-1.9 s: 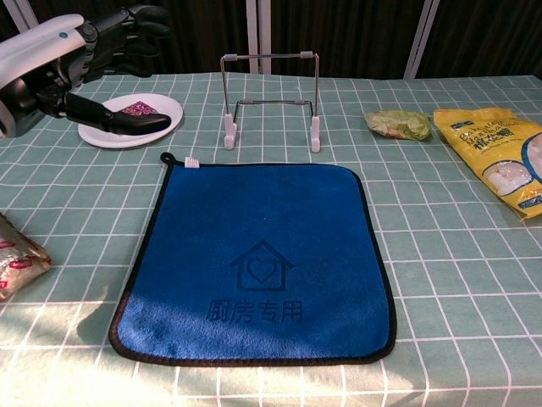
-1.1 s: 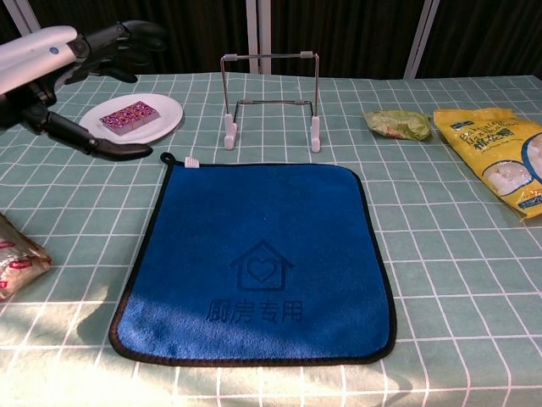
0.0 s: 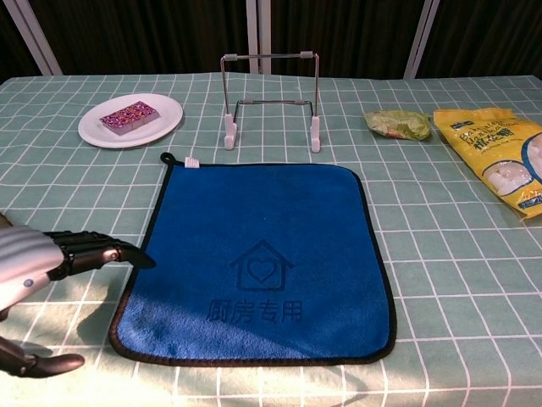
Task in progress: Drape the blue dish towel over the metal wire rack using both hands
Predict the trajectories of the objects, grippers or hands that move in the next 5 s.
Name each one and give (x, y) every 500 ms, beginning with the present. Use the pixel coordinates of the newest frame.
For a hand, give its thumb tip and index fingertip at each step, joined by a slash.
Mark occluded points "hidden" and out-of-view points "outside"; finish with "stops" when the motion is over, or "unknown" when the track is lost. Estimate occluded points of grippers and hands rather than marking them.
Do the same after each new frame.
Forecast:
blue dish towel: (258, 259) (258, 259) (258, 259) (259, 259) (259, 259) (260, 259) (261, 258) (264, 256) (272, 250) (279, 242) (279, 234)
left robot hand: (84, 360)/(155, 265) (119, 352)/(173, 280) (114, 349)/(167, 284) (124, 350)/(174, 288) (121, 358)/(166, 303) (133, 349)/(156, 316) (146, 326)/(157, 311) (155, 299)/(163, 286) (177, 255)/(184, 241) (195, 222)/(199, 208) (203, 185)/(205, 171)
right robot hand: outside outside outside outside outside outside outside outside outside (536, 316)/(498, 203) (460, 331)/(426, 211)

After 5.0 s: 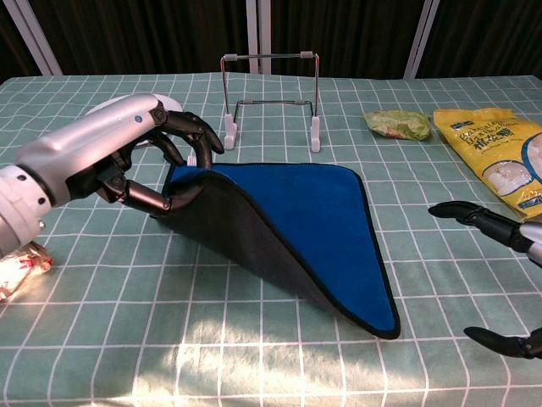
blue dish towel: (279, 234) (278, 229) (278, 228) (275, 221) (282, 190) (289, 142) (291, 101) (283, 76) (264, 62) (258, 59) (250, 55)
left robot hand: (203, 187)/(205, 172) (206, 170)/(206, 157) (204, 168)/(204, 155) (201, 161)/(201, 149) (189, 135)/(189, 122) (185, 75)/(184, 62) (189, 22)/(186, 14) outside outside outside outside
right robot hand: (464, 331)/(429, 210) (405, 339)/(384, 215) (371, 319)/(356, 251) (370, 294)/(370, 272) (404, 210)/(408, 197) (410, 111)/(416, 98) outside outside outside outside outside

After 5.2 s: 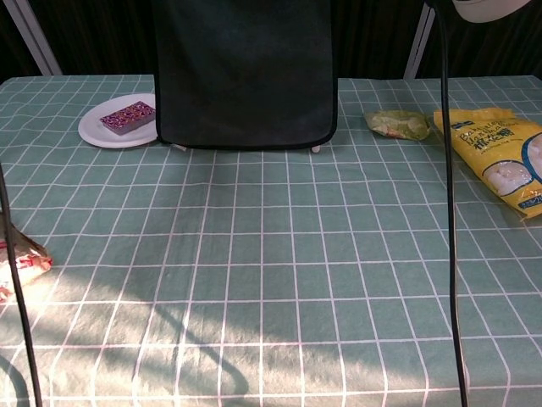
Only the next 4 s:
blue dish towel: (246, 53) (247, 49) (265, 39) (288, 46) (277, 55) (267, 59) (258, 60) (270, 94) (270, 95)

